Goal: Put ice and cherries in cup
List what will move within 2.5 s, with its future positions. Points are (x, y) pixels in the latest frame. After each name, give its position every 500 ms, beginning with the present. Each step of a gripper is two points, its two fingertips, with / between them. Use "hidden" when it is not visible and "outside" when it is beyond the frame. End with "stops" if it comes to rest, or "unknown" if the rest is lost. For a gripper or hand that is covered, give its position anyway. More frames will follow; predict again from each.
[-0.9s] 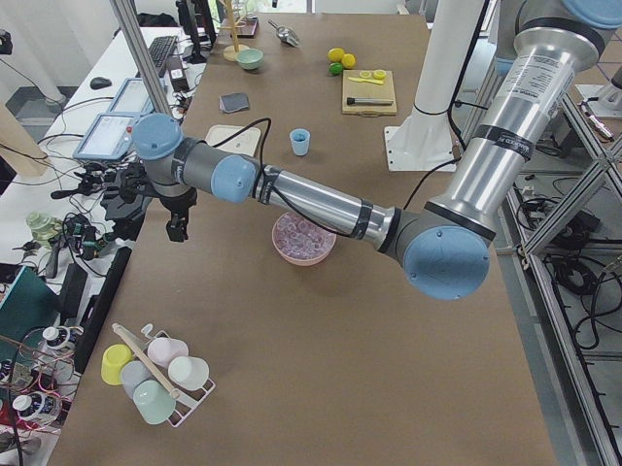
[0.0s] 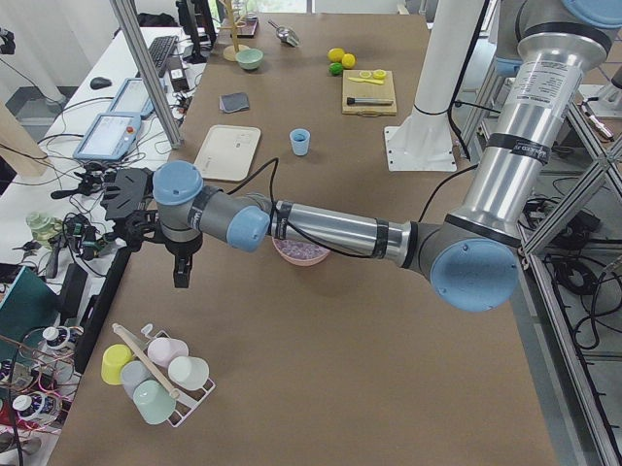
robot's left gripper: (184, 282)/(189, 250) (185, 305)/(195, 273) (194, 305)/(202, 272) (203, 304)/(210, 271) (211, 310)/(216, 277) (212, 312)/(217, 279)
robot's right gripper: outside outside outside (294, 4)/outside (294, 10)/(296, 3) (293, 10)/(296, 3)

